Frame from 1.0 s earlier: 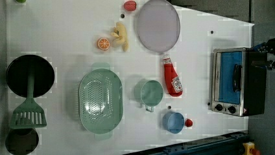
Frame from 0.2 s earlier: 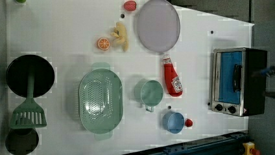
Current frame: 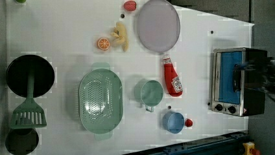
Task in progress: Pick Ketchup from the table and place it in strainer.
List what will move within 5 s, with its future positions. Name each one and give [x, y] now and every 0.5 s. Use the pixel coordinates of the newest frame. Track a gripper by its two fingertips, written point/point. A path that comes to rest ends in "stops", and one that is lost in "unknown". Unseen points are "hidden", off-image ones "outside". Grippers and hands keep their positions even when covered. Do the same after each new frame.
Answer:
red ketchup bottle: [172, 78] [172, 78] [172, 78] [172, 78] [172, 78] [172, 77] [180, 78] [187, 82] [183, 82] [165, 86] [130, 94]
robot gripper: [235, 68]/[238, 76] [200, 77]/[209, 77] [191, 81]/[200, 82] [176, 86]/[186, 86] [167, 86]/[178, 86] [164, 86]/[175, 86] [171, 89]/[182, 88] [178, 94]/[190, 93] [172, 95]/[184, 95] [152, 100]/[164, 101] [116, 109]/[128, 109]

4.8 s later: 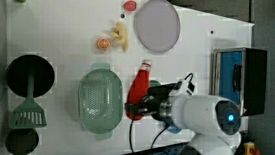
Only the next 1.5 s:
red ketchup bottle: [139, 92] [116, 97] [103, 99] [98, 100]
robot gripper: [125, 107]/[137, 108] [101, 111]/[113, 111] [94, 110]/[108, 110] [109, 97]/[122, 98]

